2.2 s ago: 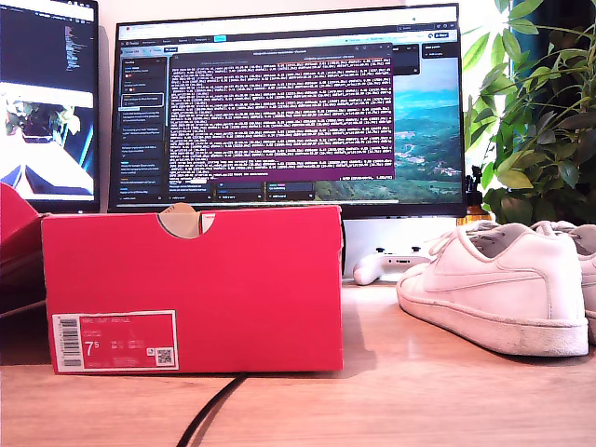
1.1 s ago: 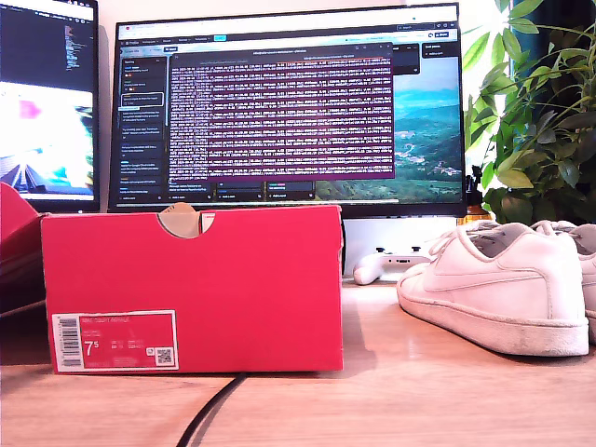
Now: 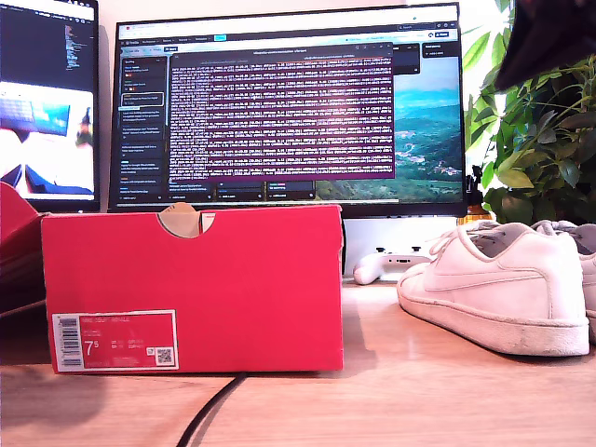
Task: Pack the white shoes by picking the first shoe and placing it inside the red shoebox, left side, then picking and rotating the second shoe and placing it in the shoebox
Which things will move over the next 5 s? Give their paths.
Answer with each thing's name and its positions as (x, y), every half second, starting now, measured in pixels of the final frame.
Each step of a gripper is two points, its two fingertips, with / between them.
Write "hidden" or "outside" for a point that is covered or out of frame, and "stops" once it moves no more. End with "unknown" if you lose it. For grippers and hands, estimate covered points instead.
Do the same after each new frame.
white sneaker: (498, 290) (498, 290) (498, 290) (494, 280) (490, 270) (478, 243) (418, 138) (264, 75) (229, 142) (228, 237) (200, 256)
right gripper: (495, 88)/(500, 90) (486, 155)/(508, 160) (478, 223)/(515, 229) (463, 236)/(495, 236) (449, 250)/(476, 243) (430, 245)/(452, 233) (381, 111)/(402, 107) (236, 48)/(260, 47) (194, 115)/(218, 115) (184, 210)/(207, 210) (158, 224)/(183, 228)

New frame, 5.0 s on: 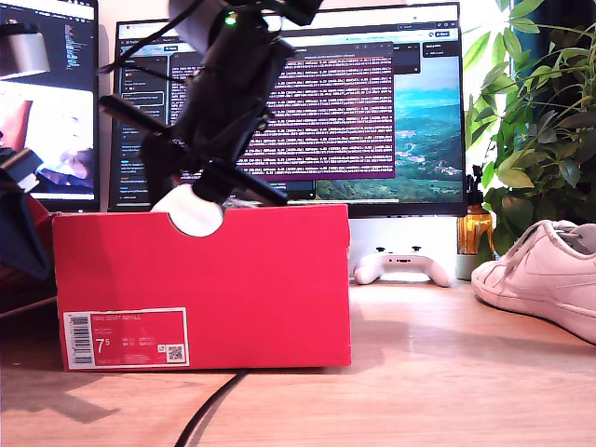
white sneaker: (200, 256) (190, 268) (182, 277) stops
white sneaker: (563, 281) (563, 281) (563, 281) (563, 281) (563, 281) (563, 281) (563, 281) (563, 281) (562, 281) (556, 274) (529, 238)
right gripper: (158, 224)/(183, 228) (151, 223)/(183, 231) (170, 204)/(211, 215) (297, 142)/(342, 150) (388, 182)/(418, 182) outside outside outside outside (585, 252)/(594, 246) (578, 215)/(592, 210)

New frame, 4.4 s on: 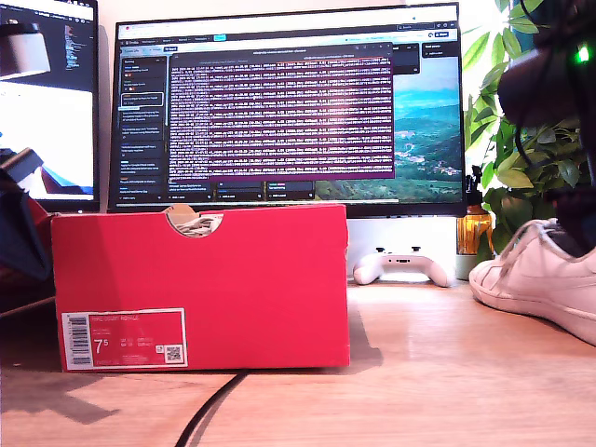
white sneaker: (562, 281) (535, 245) (508, 209) (417, 120) (334, 52) (287, 82) (278, 144) (282, 185) (285, 226) (284, 254) hidden
right gripper: (587, 259)/(594, 253) (580, 223)/(593, 217) (573, 186)/(590, 181) (466, 91)/(481, 88) (369, 18)/(382, 18) (319, 46)/(332, 46) (303, 109)/(316, 109) (299, 154)/(312, 154) (295, 198)/(308, 198) (292, 223)/(307, 224) (294, 212)/(307, 209)

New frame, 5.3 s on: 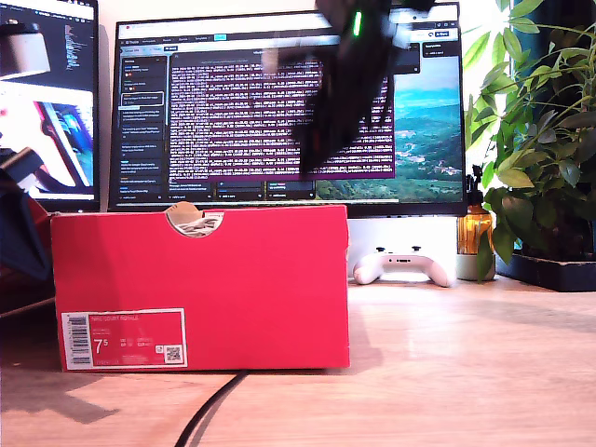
left gripper: (48, 277)/(49, 265) (48, 250)/(51, 240) (49, 223)/(52, 214) (50, 197)/(53, 188) (52, 148)/(57, 141) outside outside outside outside outside outside
right gripper: (302, 179)/(311, 170) (330, 171)/(338, 166) (358, 163)/(364, 161) (386, 156)/(391, 156) (415, 142)/(421, 143) (484, 177)/(490, 178) outside outside outside outside outside

